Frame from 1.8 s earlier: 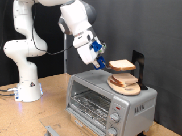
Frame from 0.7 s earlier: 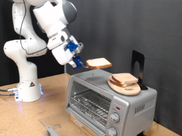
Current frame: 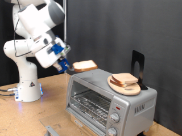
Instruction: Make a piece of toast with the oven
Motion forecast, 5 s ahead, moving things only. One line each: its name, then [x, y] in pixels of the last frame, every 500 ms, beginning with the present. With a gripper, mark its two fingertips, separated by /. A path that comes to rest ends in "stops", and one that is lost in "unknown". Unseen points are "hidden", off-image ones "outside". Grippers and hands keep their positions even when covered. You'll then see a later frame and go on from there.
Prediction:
slice of white bread: [85, 66] [73, 74] [60, 83] [57, 88] [53, 100] [60, 104] [68, 107] [70, 110] [80, 107] [89, 105] [93, 102]
spatula with blue grip block: [66, 66] [54, 73] [42, 80] [38, 86] [33, 97] [41, 101] [49, 105] [51, 107] [60, 105] [70, 103] [75, 100]
gripper: [62, 69]/[65, 65] [41, 79]/[46, 75] [37, 84]/[42, 80] [32, 89]/[36, 85] [27, 101]/[31, 96] [37, 107]/[40, 102] [43, 109]/[46, 103] [46, 111]/[48, 106] [55, 109]/[58, 104] [66, 107]/[67, 103] [72, 103]/[72, 99]

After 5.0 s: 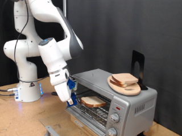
slice of white bread: [93, 102] [86, 103] [82, 102] [83, 103] [88, 102] [92, 101] [90, 101] [89, 102] [90, 102] [95, 101] [98, 101]
spatula with blue grip block: [75, 100] [67, 103] [62, 103] [63, 101] [68, 98] [72, 97] [69, 97] [64, 97] [61, 97] [66, 96] [69, 96]
gripper: [72, 103]/[72, 99] [62, 106]/[63, 102] [57, 107]/[58, 103] [59, 103]/[60, 99] [63, 101]/[65, 97] [69, 99]/[71, 95] [66, 100]/[67, 96] [59, 101]/[61, 97] [56, 100]/[58, 95] [60, 98]/[62, 94] [65, 99]/[67, 95]

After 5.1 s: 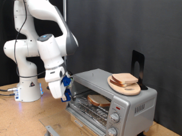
spatula with blue grip block: [70, 96] [59, 95] [49, 92] [47, 86] [53, 78] [65, 71] [82, 63] [95, 59] [99, 63] [99, 68] [99, 70]
gripper: [65, 99]/[67, 95] [55, 99]/[57, 94] [41, 95]/[44, 90] [42, 91]/[44, 87] [50, 79]/[53, 75] [63, 74]/[64, 70] [80, 66]/[80, 63] [92, 62]/[92, 59] [96, 66]/[96, 64] [96, 70]/[96, 67] [96, 72]/[96, 67]

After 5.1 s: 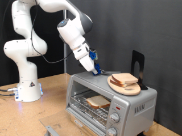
gripper: [96, 72]/[95, 66] [95, 68]/[95, 61] [93, 61]/[92, 55] [80, 58]/[80, 50] [62, 59]/[65, 51] [56, 62]/[59, 50] [52, 63]/[54, 49] [39, 68]/[43, 52] [29, 71]/[33, 54] [24, 78]/[30, 62] [16, 100]/[25, 84]

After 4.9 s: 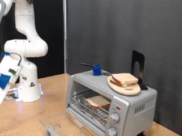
glass oven door: [69, 128] [69, 128] [69, 128] [69, 128] [69, 128] [69, 128] [71, 123] [74, 114] [83, 106] [86, 105] [89, 104]
gripper: [17, 96]/[26, 80] [16, 102]/[24, 86] [15, 116]/[24, 99] [22, 129]/[31, 113] [34, 132]/[43, 116] [46, 125]/[52, 109] [50, 112]/[54, 95] [57, 102]/[61, 85] [69, 92]/[72, 75] [78, 88]/[81, 73] [69, 89]/[74, 74]

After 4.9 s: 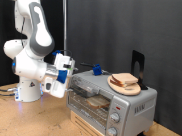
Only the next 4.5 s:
gripper: [73, 88]/[77, 72] [64, 90]/[69, 75] [62, 90]/[66, 73] [65, 91]/[68, 73] [70, 100]/[73, 82] [72, 101]/[75, 83] [80, 112]/[83, 93] [82, 113]/[84, 94] [88, 120]/[90, 101] [98, 130]/[100, 111]

